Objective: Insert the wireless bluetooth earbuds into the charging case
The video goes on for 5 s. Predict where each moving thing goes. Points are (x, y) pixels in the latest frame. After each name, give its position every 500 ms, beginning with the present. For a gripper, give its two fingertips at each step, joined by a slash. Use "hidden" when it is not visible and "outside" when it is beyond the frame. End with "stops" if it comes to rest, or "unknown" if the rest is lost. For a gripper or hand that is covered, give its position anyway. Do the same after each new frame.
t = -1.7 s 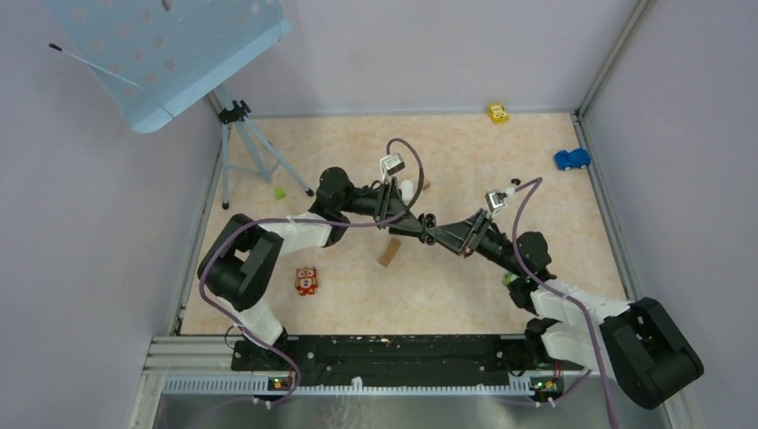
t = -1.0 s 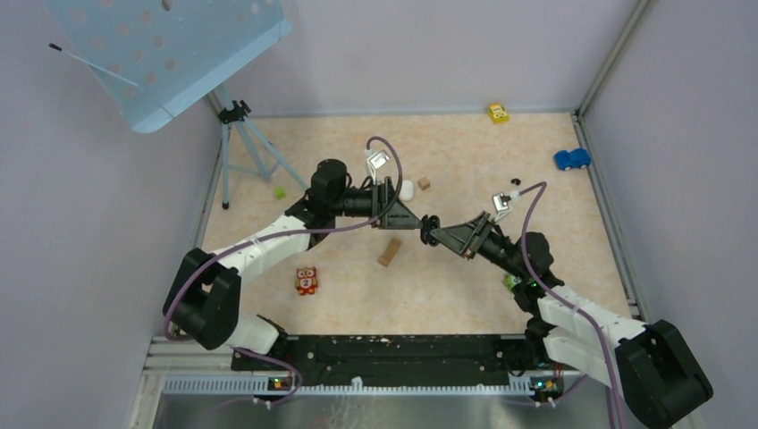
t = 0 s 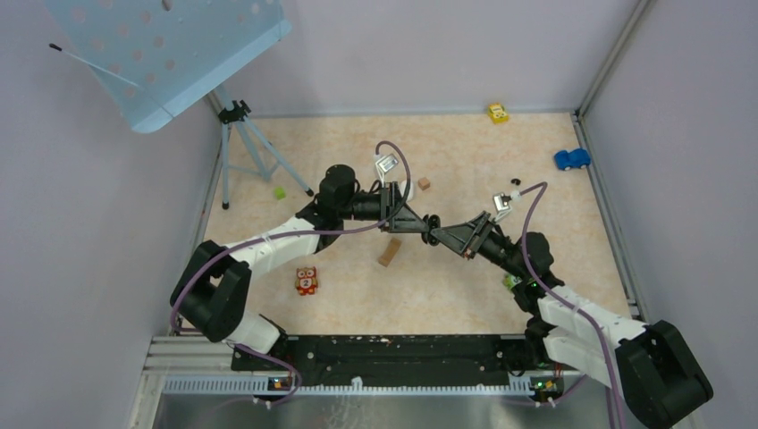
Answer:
black charging case: (431, 230) (422, 230) (413, 231) (408, 238) stops
robot's left gripper: (427, 228)/(429, 227) (427, 229)/(429, 228) (410, 229)/(412, 228) (404, 236)/(406, 236) stops
robot's right gripper: (432, 229)/(433, 231) (432, 229)/(434, 232) (463, 212)/(479, 222) (490, 223)/(497, 225) (472, 233)/(475, 234) (467, 230)/(472, 231) (464, 225)/(471, 227) (465, 222)/(471, 225) (462, 221)/(472, 224) (452, 221)/(461, 221) (455, 224)/(464, 223)

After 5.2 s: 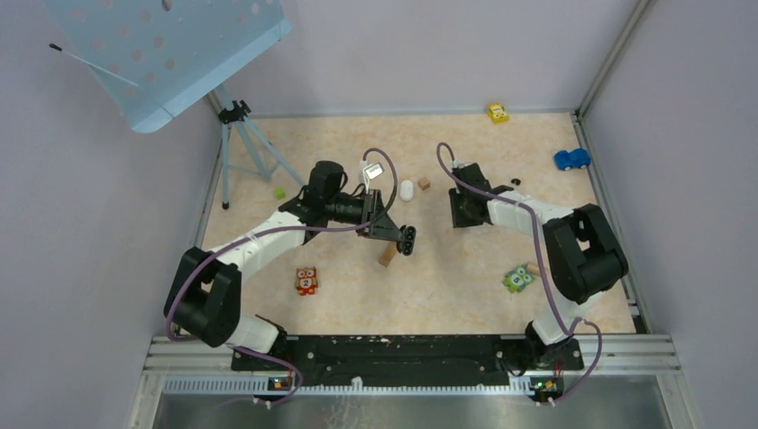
black charging case: (406, 239) (406, 239) (406, 239) (406, 239) (406, 236) (405, 224) (406, 229) (406, 235) stops
black earbud: hidden hidden hidden hidden (464, 209) (451, 218) (453, 222) (469, 234) (478, 251) (471, 263) (471, 263)
robot's left gripper: (402, 238)/(404, 238) (402, 238)/(404, 237) (402, 238)/(404, 237) (402, 238)/(404, 237) (402, 235)/(404, 235) (400, 222)/(403, 224) (401, 232)/(404, 232) (403, 236)/(406, 236) stops
robot's right gripper: (457, 223)/(464, 222) (464, 220)/(467, 220) (469, 212)/(469, 212) (479, 208)/(479, 208) (462, 206)/(462, 206) (452, 215)/(452, 215) (453, 214)/(453, 214) (475, 233)/(475, 233) (473, 250)/(473, 250) (470, 255)/(475, 255) (474, 266)/(479, 272)

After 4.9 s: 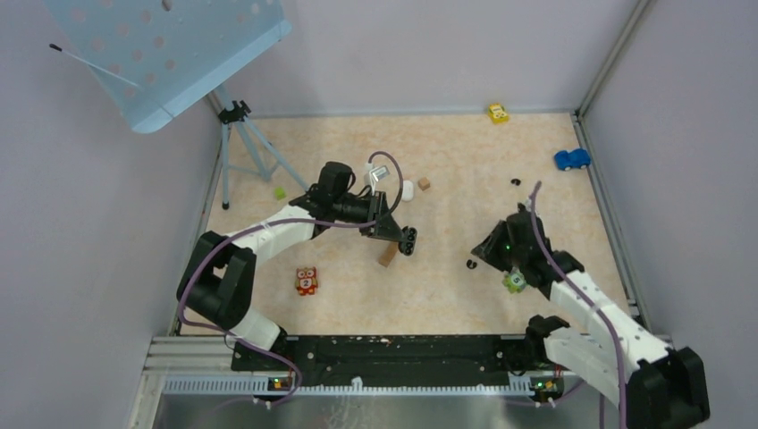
black earbud: (471, 263) (471, 264) (471, 262) (471, 260) (471, 260) (471, 258) (470, 257) (470, 257) (469, 256) (467, 236) (453, 228)
robot's right gripper: (473, 250)/(479, 254) (470, 267)/(473, 274) (468, 261)/(471, 268) (478, 245)/(481, 251) (478, 252)/(481, 259) (469, 259)/(472, 267) (467, 254)/(470, 261) (468, 255)/(471, 260) (470, 256)/(470, 257) (475, 249)/(475, 249) (435, 212)/(435, 212)

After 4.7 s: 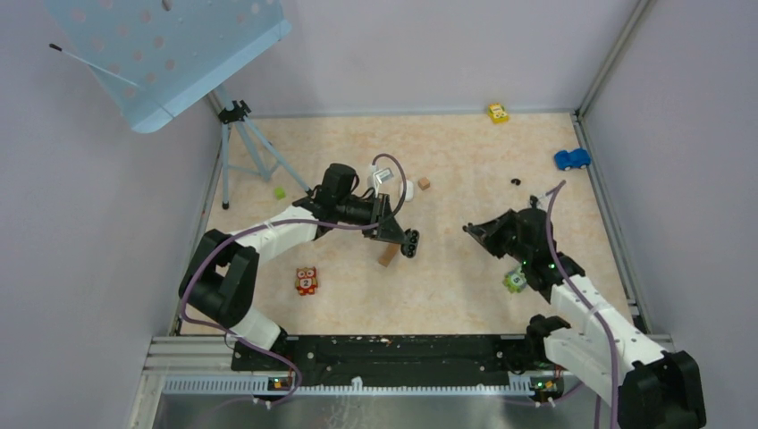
black earbud: (467, 228) (447, 229) (427, 229) (417, 230) (416, 231) stops
robot's right gripper: (469, 229)/(469, 230) (425, 220)/(425, 220) (418, 230)/(418, 230) (419, 233)/(419, 233) (416, 234)/(417, 234) (413, 234)/(416, 234) (411, 230)/(421, 231) (444, 210)/(464, 213) (524, 201)/(537, 210) (524, 177)/(530, 182) (518, 181)/(523, 185)

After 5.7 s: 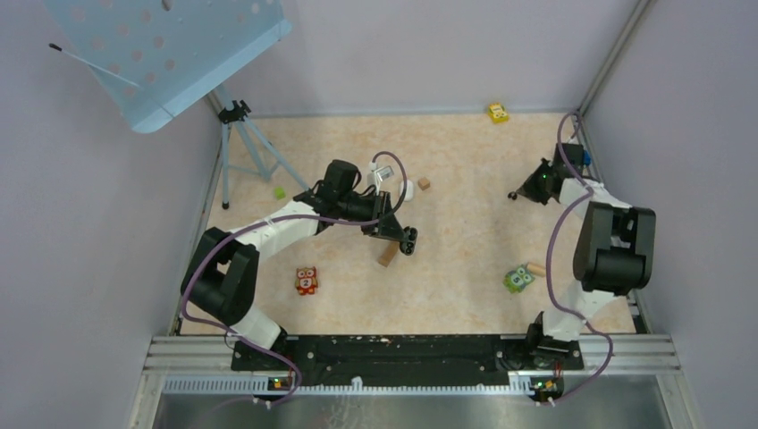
black earbud: (513, 196) (515, 197) (515, 197) (516, 197) (515, 200) (514, 202) (510, 208) (474, 248) (462, 262) (457, 269) (450, 270)
robot's right gripper: (518, 192)/(518, 192) (512, 220)/(514, 221) (526, 185)/(530, 187) (520, 195)/(523, 197) (516, 199)/(520, 201) (517, 203)/(519, 204) (514, 210)/(515, 211) (469, 249)/(470, 250) (462, 264)/(468, 268) (460, 269)/(462, 270) (450, 271)/(452, 272)

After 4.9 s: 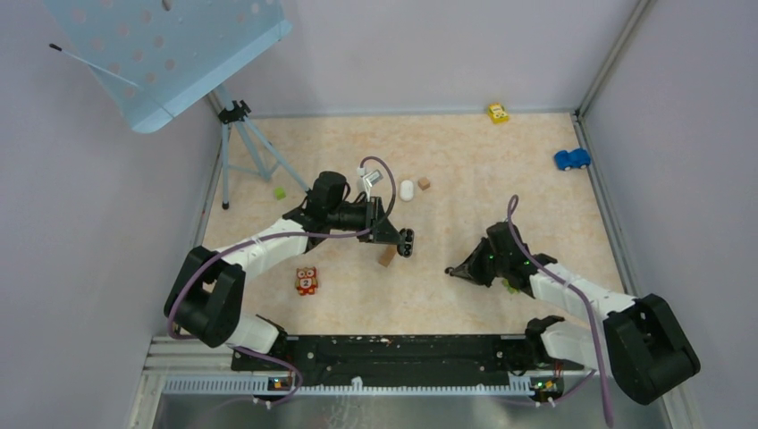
black earbud: (450, 270) (450, 270) (450, 270) (449, 271) (446, 274) (445, 275) hidden (438, 273) stops
robot's right gripper: (453, 272)/(454, 272) (448, 267)/(451, 270) (461, 253)/(464, 253) (452, 266)/(455, 267) (447, 269)/(451, 270) (446, 278)/(451, 280) (436, 279)/(442, 282) (421, 268)/(427, 269) (442, 266)/(449, 266) (443, 276)/(449, 278) (432, 270)/(438, 273)

